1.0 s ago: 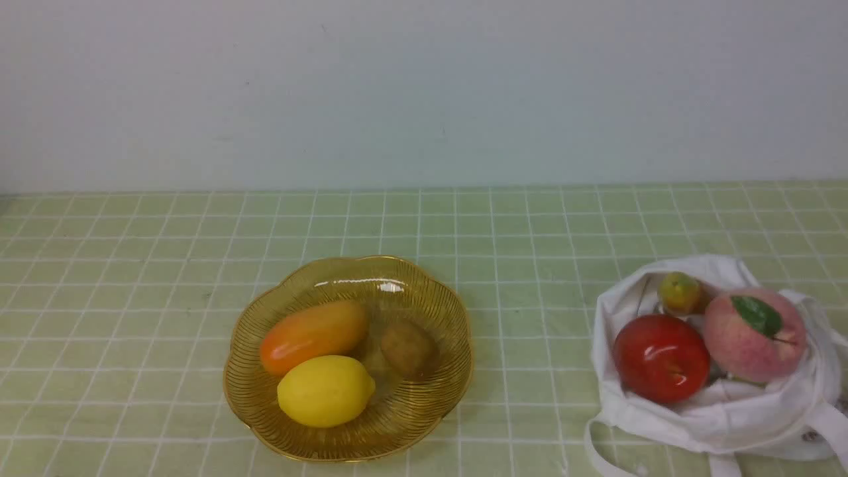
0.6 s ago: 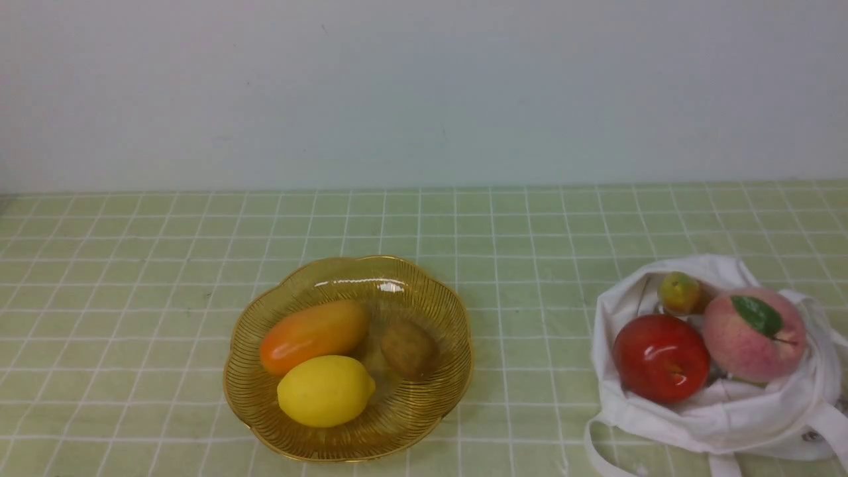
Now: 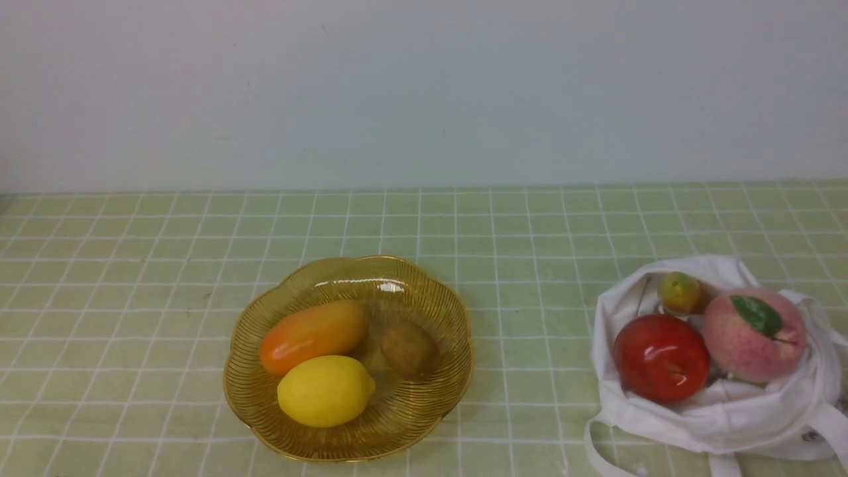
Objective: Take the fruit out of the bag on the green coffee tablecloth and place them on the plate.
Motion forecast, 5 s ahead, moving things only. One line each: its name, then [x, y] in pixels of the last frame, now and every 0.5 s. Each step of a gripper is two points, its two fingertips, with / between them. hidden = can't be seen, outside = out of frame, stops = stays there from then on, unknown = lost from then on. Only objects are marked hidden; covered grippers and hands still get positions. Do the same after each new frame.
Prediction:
pink peach with leaf: [754, 335] [754, 335] [754, 335] [754, 335] [754, 335] [754, 335] [755, 338] [758, 277] [517, 329] [396, 390] [391, 401]
yellow lemon: [326, 391] [326, 391] [326, 391] [326, 391] [326, 391] [326, 391] [326, 391] [326, 391] [326, 391] [322, 391] [308, 390]
robot's right gripper: outside outside outside outside [772, 271]/[823, 268] [723, 303]/[799, 298] [725, 317]/[786, 313] [730, 248]/[794, 251] [465, 273]/[518, 258] [369, 377]/[418, 355] [351, 355]/[410, 323]

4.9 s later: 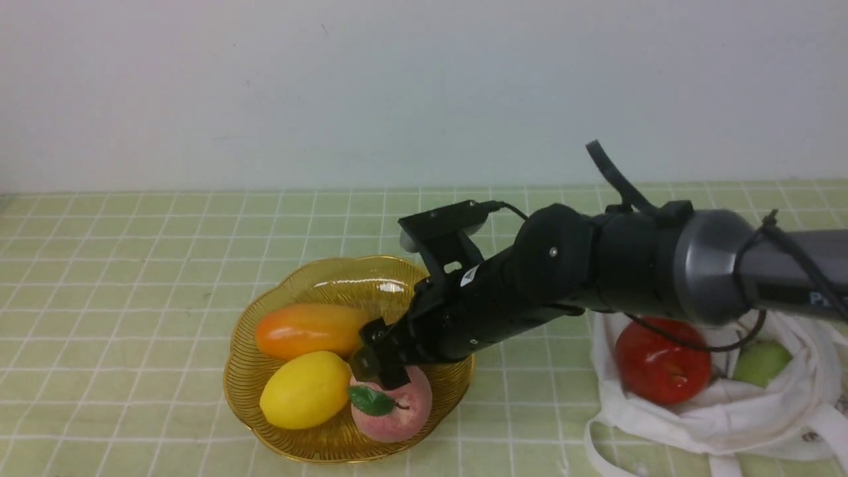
robot's right gripper: [358, 369]/[417, 339] [467, 211]/[487, 200] outside outside outside outside outside outside stops

